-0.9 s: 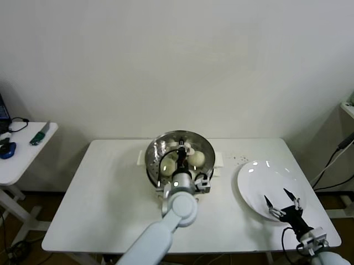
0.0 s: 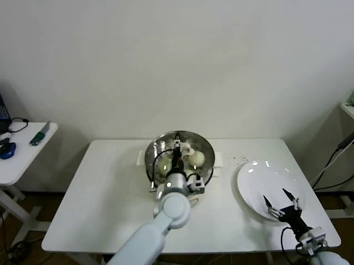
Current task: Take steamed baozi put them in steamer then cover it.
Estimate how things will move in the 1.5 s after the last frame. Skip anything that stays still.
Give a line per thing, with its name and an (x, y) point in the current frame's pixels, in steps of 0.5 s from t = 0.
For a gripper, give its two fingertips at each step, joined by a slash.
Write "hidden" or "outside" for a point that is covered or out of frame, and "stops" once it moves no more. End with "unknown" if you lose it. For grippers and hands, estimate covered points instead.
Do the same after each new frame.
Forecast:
robot's left gripper: (178, 133)/(178, 142) (172, 133)/(175, 150) (145, 132)/(155, 149) (90, 164)/(113, 173)

